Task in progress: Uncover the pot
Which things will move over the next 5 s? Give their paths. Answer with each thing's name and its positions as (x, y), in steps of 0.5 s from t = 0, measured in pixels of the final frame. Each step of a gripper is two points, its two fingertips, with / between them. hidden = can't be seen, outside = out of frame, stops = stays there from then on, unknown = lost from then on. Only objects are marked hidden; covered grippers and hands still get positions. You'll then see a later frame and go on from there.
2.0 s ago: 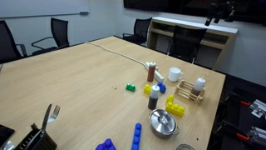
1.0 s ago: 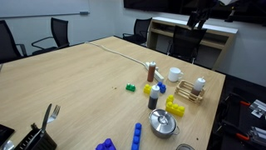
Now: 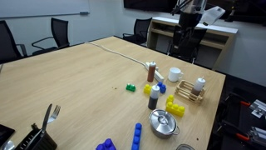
gripper: (184, 44)/(176, 51) (181, 57)/(176, 67) (179, 65)/(178, 78) (179, 67)/(179, 79) (175, 85)/(176, 100) (172, 95)/(172, 111) (171, 96)/(170, 111) (167, 106)/(166, 122) (169, 113)/(166, 129) (169, 112)/(166, 128) (166, 116)/(162, 131)

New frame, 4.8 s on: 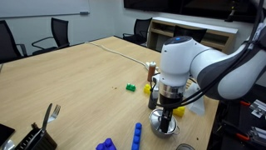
round steel pot lid: (163, 121) (163, 121) (163, 121) (163, 122) (162, 122) (162, 121) (161, 117) (156, 112) (140, 103) (128, 97) (124, 99)
gripper: (168, 115)/(164, 131) (166, 115)/(161, 129) (166, 116)/(161, 130) (165, 115)/(160, 127) (163, 119)/(161, 124) (163, 120)/(163, 121) (164, 119)/(164, 119) (157, 110)/(157, 111) (137, 102)/(137, 102) (128, 95)/(128, 95) (126, 98)/(126, 98)

